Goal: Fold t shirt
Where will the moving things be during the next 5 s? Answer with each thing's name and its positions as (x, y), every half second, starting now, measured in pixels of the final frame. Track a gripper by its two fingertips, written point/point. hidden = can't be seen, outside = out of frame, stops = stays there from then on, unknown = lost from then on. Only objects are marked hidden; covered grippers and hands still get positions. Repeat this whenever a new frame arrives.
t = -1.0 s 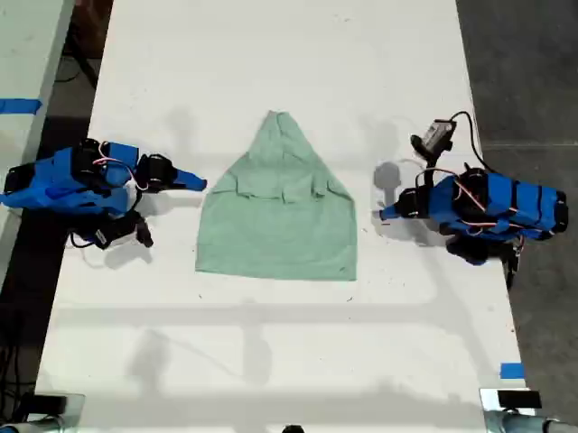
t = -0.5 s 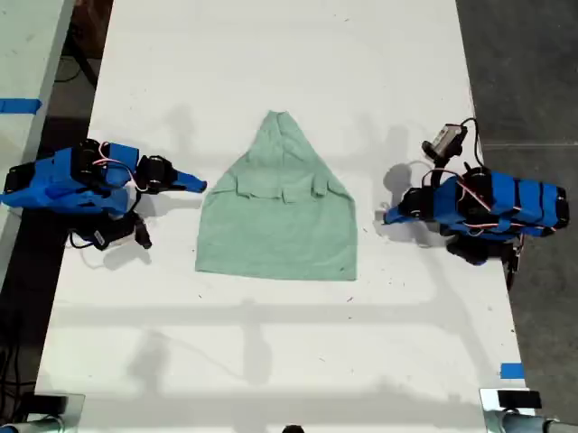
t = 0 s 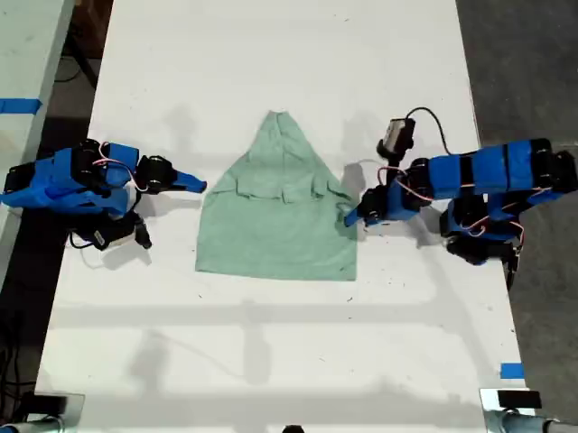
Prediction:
robot's right gripper: (362, 219)/(375, 222) (353, 229)/(355, 229) (328, 224)/(330, 224) (302, 234)/(318, 231) (351, 208)/(352, 208) (382, 219)/(384, 219) stops

